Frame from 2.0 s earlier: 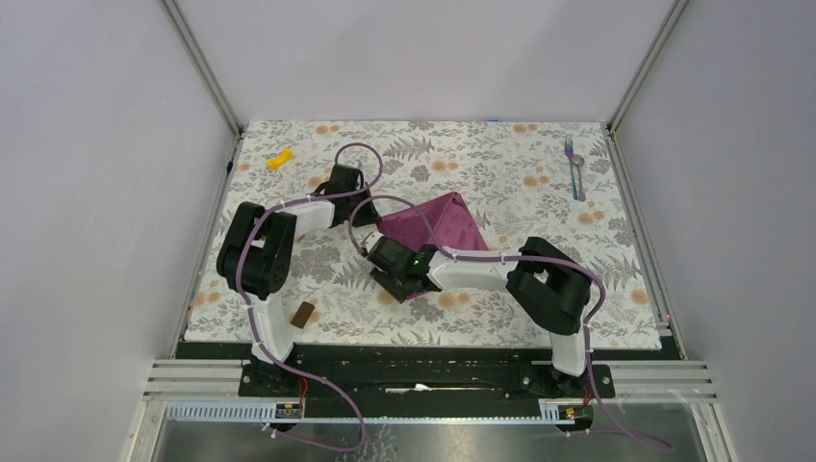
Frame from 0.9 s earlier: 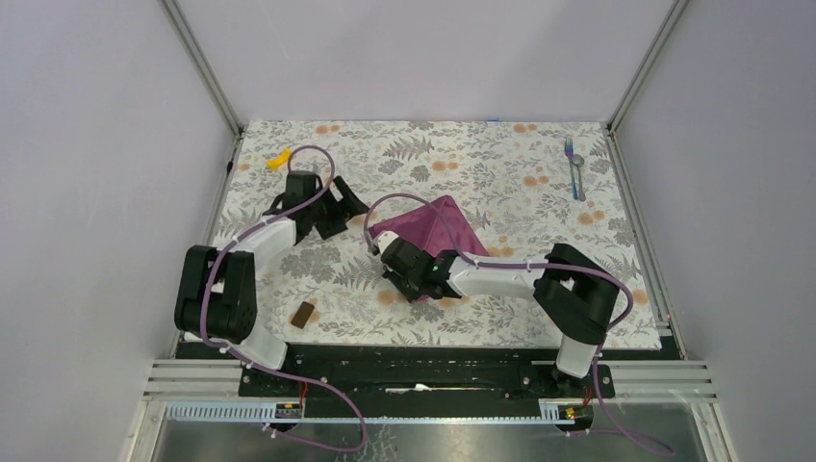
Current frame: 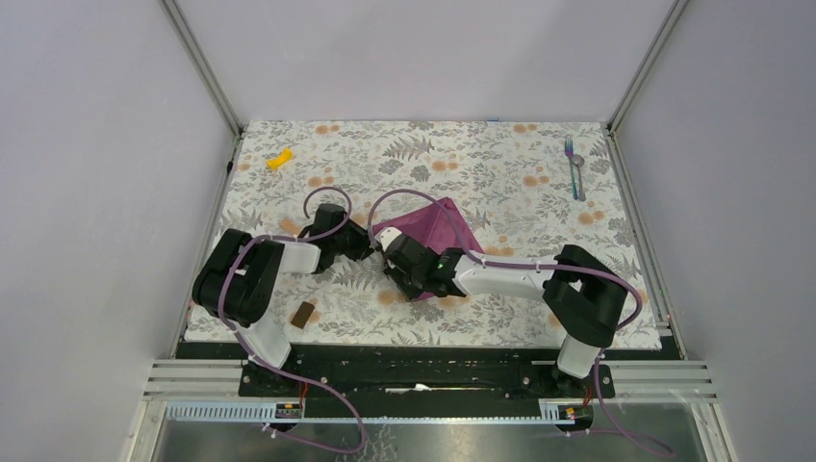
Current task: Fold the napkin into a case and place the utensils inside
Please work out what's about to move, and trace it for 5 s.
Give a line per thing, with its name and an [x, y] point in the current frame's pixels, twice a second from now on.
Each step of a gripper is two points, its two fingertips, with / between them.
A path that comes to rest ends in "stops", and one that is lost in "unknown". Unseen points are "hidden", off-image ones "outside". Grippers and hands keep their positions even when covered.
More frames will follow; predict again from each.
purple cloth napkin: [430, 245] [387, 264] [335, 270] [383, 272] [389, 274] [390, 274] [392, 275] [406, 276] [411, 276] stops
robot's left gripper: [379, 244]/[381, 240] [345, 224]/[345, 224] [355, 213]/[355, 213] [422, 235]/[424, 235] [430, 220]/[454, 219] [385, 258]/[409, 255] [378, 250]/[402, 246] [368, 256]/[392, 250] [368, 255]/[385, 243] [366, 246]/[384, 235] [360, 247]/[379, 237]
robot's right gripper: [404, 286]/[404, 286] [355, 293]/[355, 293] [370, 278]/[370, 278] [429, 294]/[429, 294] [446, 298]/[457, 301] [430, 305]/[445, 304] [441, 306]/[442, 306] [460, 300]/[460, 300] [467, 293]/[477, 292] [461, 304]/[461, 304] [468, 300]/[471, 299]

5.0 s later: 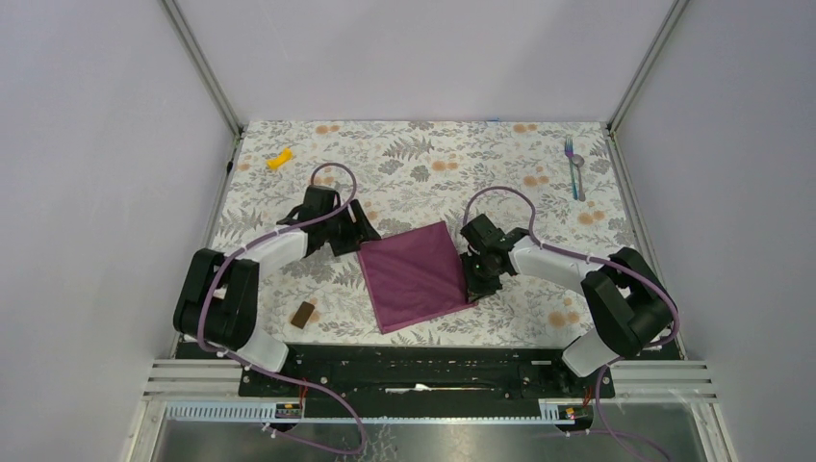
purple cloth napkin: [414, 276] [419, 276] [425, 276] [428, 276] [431, 276] [433, 275] stops
robot's left gripper: [360, 247]/[379, 237] [366, 247]/[384, 237] [358, 235]/[379, 224] [347, 238]/[368, 226] [334, 240]/[354, 227] [332, 243]/[352, 229] [331, 243]/[350, 229] [335, 255]/[353, 239] [356, 281]/[374, 258] [371, 280]/[384, 255] [376, 268]/[384, 255]
robot's right gripper: [467, 299]/[471, 299] [473, 293]/[476, 293] [492, 268]/[497, 267] [408, 301]/[434, 281] [417, 331]/[428, 320] [416, 335]/[429, 323] [422, 334]/[431, 324] [428, 326]/[428, 326] [419, 315]/[419, 315] [423, 307]/[423, 307] [426, 304]/[426, 304]

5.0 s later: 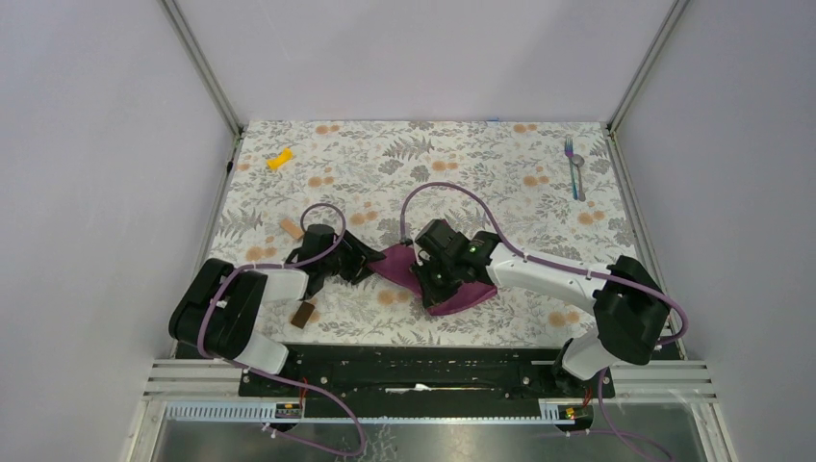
purple cloth napkin: [433, 269] [426, 274] [418, 279] [417, 281] [423, 281] [430, 281] [433, 282] [437, 284] stops
robot's left gripper: [376, 268]/[383, 256] [358, 261]/[358, 261] [353, 255]/[354, 255] [374, 249]/[374, 249] [388, 245]/[389, 245] [398, 244]/[399, 243] [392, 241]/[393, 241] [411, 245]/[411, 245] [418, 247]/[418, 247] stops
robot's right gripper: [426, 304]/[426, 304] [408, 318]/[408, 318] [407, 323]/[407, 323] [420, 320]/[420, 320] [425, 322]/[425, 322] [431, 323]/[431, 323] [429, 323]/[429, 323] [434, 330]/[434, 330] [438, 331]/[444, 330] [431, 290]/[454, 282] [423, 277]/[434, 274]

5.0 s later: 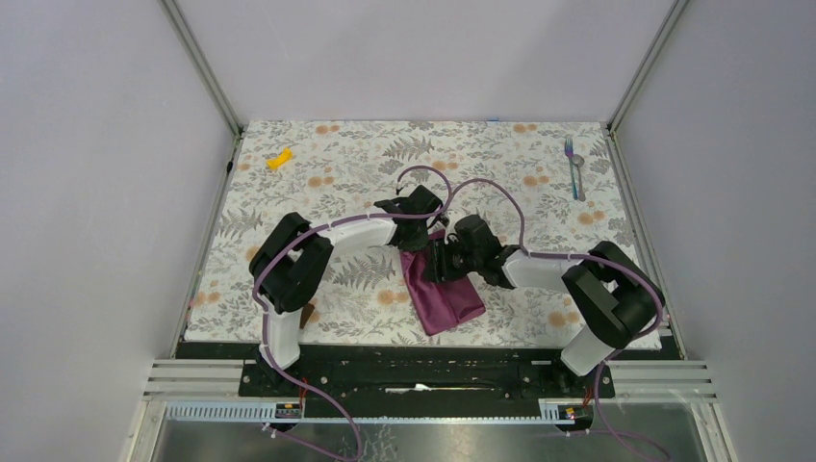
robot's left gripper: [418, 247]/[419, 247] [412, 240]/[427, 238] [398, 242]/[409, 240] [407, 245]/[412, 244] [410, 246]/[414, 244] [412, 250]/[414, 250] stops
robot's right gripper: [422, 276]/[433, 273] [421, 271]/[421, 271] [425, 271]/[425, 271] [428, 269]/[428, 269] [422, 267]/[426, 267] [422, 268]/[422, 268] [422, 268]/[422, 268] [420, 264]/[429, 264] [404, 265]/[410, 265] [400, 285]/[405, 286] [412, 315]/[416, 315]

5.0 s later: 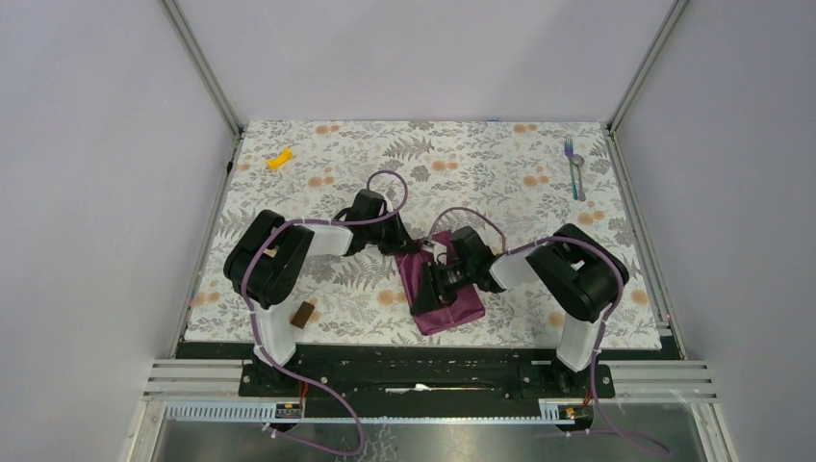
purple cloth napkin: [440, 283] [441, 285] [440, 282] [434, 274] [423, 273] stops
robot's left gripper: [418, 250]/[418, 249] [419, 252]/[419, 252] [420, 250]/[423, 249] [421, 235]/[431, 234] [431, 273]/[466, 277] [442, 297]/[468, 300] [448, 301]/[459, 302] [447, 305]/[447, 305] [447, 300]/[447, 300] [448, 300]/[448, 300] [450, 301]/[459, 302]
robot's right gripper: [411, 312]/[415, 312] [422, 333]/[427, 333] [469, 266]/[485, 274] [455, 289]/[459, 291] [486, 267]/[512, 281] [509, 260]/[535, 277] [501, 266]/[526, 281] [474, 262]/[492, 276] [445, 262]/[457, 275] [444, 260]/[451, 268] [449, 262]/[449, 262]

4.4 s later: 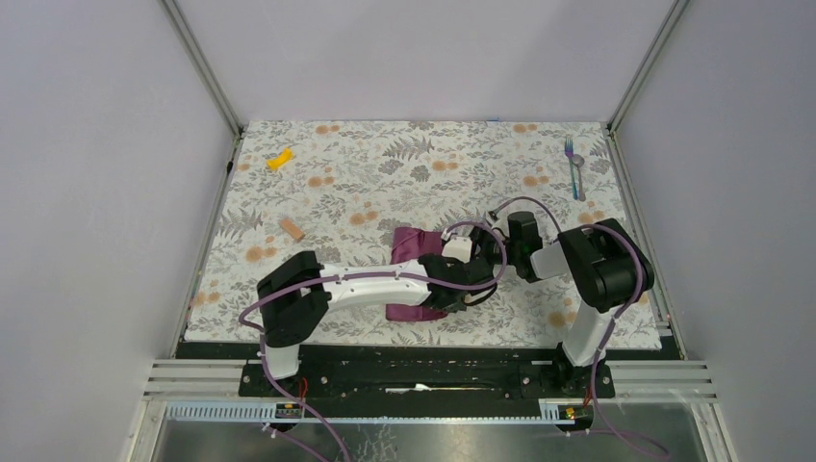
robot's left gripper: [447, 301]/[447, 301] [452, 302]/[452, 302] [426, 261]/[433, 260] [421, 258]/[421, 258] [425, 256]/[425, 256] [425, 256]/[425, 255] [409, 260]/[416, 256] [399, 268]/[403, 266] [404, 266]/[405, 266] [386, 275]/[400, 268] [397, 273]/[411, 269]
robot's right gripper: [444, 259]/[452, 269] [448, 262]/[448, 262] [452, 262]/[452, 262] [455, 260]/[455, 260] [441, 257]/[441, 257] [420, 251]/[420, 251] [425, 254]/[425, 254] [420, 253]/[420, 253] [406, 254]/[406, 254] stops

